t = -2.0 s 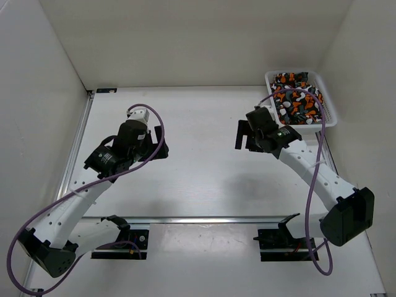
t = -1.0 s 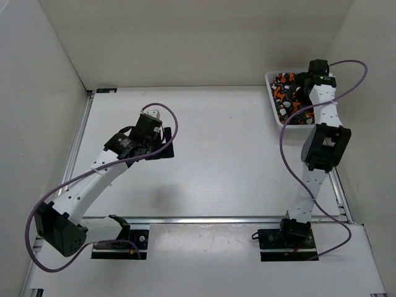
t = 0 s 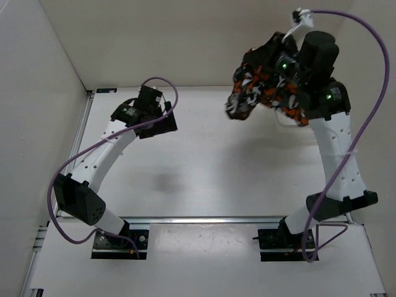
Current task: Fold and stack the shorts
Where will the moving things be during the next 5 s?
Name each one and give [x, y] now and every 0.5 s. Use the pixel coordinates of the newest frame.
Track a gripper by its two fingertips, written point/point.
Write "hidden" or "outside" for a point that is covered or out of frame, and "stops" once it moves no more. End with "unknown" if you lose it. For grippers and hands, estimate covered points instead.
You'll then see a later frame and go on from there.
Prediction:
orange camouflage shorts: [271, 84] [207, 155] [206, 156] [198, 140] [191, 126] [200, 134] [203, 136] [202, 137] [206, 146] [210, 153] [212, 152]
robot's left gripper: [154, 134]/[174, 129] [128, 142]/[147, 133] [150, 190]/[168, 181] [166, 182]/[166, 182] [147, 95]/[147, 95] [178, 153]/[195, 148] [132, 148]/[144, 139] [128, 154]/[140, 144] [129, 156]/[141, 146] [137, 178]/[150, 167] [151, 177]/[151, 177]
robot's right gripper: [247, 54]/[247, 54] [241, 130]/[250, 132] [214, 179]/[228, 183] [208, 194]/[208, 194] [214, 90]/[214, 90] [259, 103]/[269, 108] [221, 157]/[235, 157] [197, 171]/[212, 167] [237, 176]/[237, 176] [238, 172]/[255, 178] [245, 192]/[252, 204]

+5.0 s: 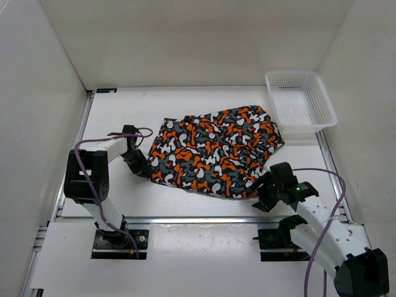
orange camouflage shorts: [212, 152] [212, 152] [213, 127] [157, 117] [165, 154] [182, 165] [191, 153] [191, 148] [201, 158] [199, 163] [198, 164]
robot's left gripper: [150, 177]/[150, 177] [151, 175]/[151, 175] [143, 126]/[143, 126] [69, 91]/[69, 91] [39, 89]/[39, 89] [129, 90]/[129, 90] [134, 76]/[134, 76] [149, 125]/[149, 125] [167, 179]/[167, 179] [156, 192]/[174, 184] [144, 181]/[155, 172]
robot's right gripper: [244, 191]/[252, 204] [248, 189]/[250, 194] [254, 124]/[254, 124] [257, 103]/[257, 103] [274, 125]/[274, 125] [240, 126]/[240, 126] [236, 104]/[236, 104] [247, 118]/[247, 118] [260, 140]/[260, 140] [255, 139]/[266, 145] [255, 151]/[266, 156]

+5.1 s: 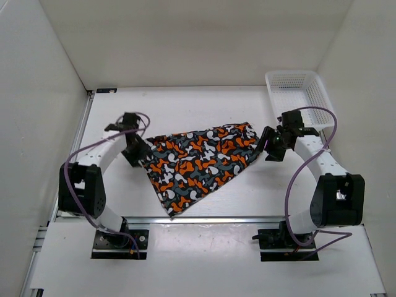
orange camouflage shorts: [198, 164] [198, 164] [198, 164] [198, 164] [196, 164] [195, 164] [194, 164] [192, 163] [185, 157] stops
robot's left gripper: [142, 166]/[150, 159] [140, 156]/[153, 149] [148, 155]/[148, 155] [137, 157]/[151, 151] [146, 154]/[146, 154] [143, 151]/[147, 150] [143, 155]/[154, 152] [150, 153]/[150, 153] [144, 138]/[144, 138] [130, 146]/[143, 140] [140, 164]/[152, 158]
robot's right gripper: [254, 153]/[265, 158] [253, 154]/[264, 160] [252, 158]/[263, 165] [243, 172]/[254, 179] [231, 175]/[239, 180] [233, 170]/[233, 170] [229, 168]/[237, 172] [231, 172]/[231, 172] [231, 156]/[231, 156] [215, 157]/[226, 159] [224, 152]/[236, 155]

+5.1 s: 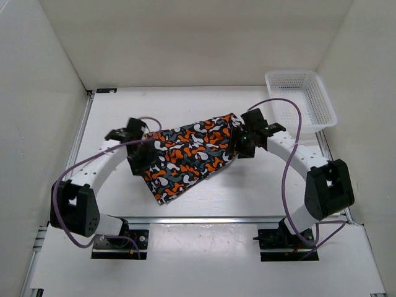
orange camouflage shorts: [183, 155] [183, 155] [183, 154] [184, 155] [185, 156] [181, 148] [176, 139] [176, 135] [183, 142] [207, 162] [206, 160]
robot's left gripper: [147, 174]/[161, 168] [163, 190]/[174, 186] [164, 194]/[167, 193] [160, 189]/[161, 188] [150, 205]/[165, 197] [144, 181]/[144, 181] [131, 153]/[131, 153] [129, 149]/[129, 149] [133, 160]/[133, 160] [150, 191]/[168, 184] [153, 177]/[168, 171]
robot's right gripper: [226, 154]/[237, 156] [232, 155]/[243, 158] [234, 158]/[246, 161] [234, 158]/[246, 161] [241, 155]/[252, 159] [243, 147]/[253, 153] [225, 149]/[237, 153] [222, 143]/[224, 144] [235, 152]/[235, 152] [264, 159]/[264, 159] [264, 157]/[264, 157]

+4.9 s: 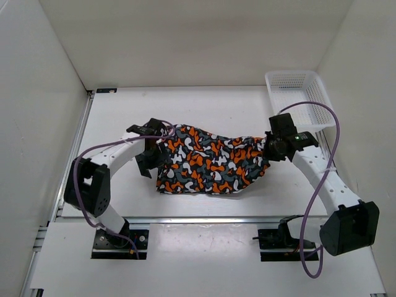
orange camouflage shorts: [209, 161] [197, 158] [188, 157] [182, 157] [181, 155] [181, 155] [182, 155] [200, 157] stops
robot's left gripper: [152, 177]/[168, 170] [159, 174]/[159, 174] [157, 170]/[157, 170] [137, 161]/[143, 156] [148, 150]/[152, 149] [159, 146]/[161, 145] [158, 141]/[158, 141] [165, 158]/[165, 158] [185, 132]/[185, 132] [182, 131]/[186, 130] [144, 126]/[162, 120]
robot's right gripper: [265, 157]/[265, 157] [239, 140]/[239, 140] [183, 136]/[183, 136] [158, 147]/[173, 142] [208, 145]/[209, 145] [203, 163]/[215, 164] [203, 167]/[203, 167] [223, 164]/[235, 163] [216, 140]/[216, 140] [215, 141]/[228, 143] [256, 132]/[278, 138]

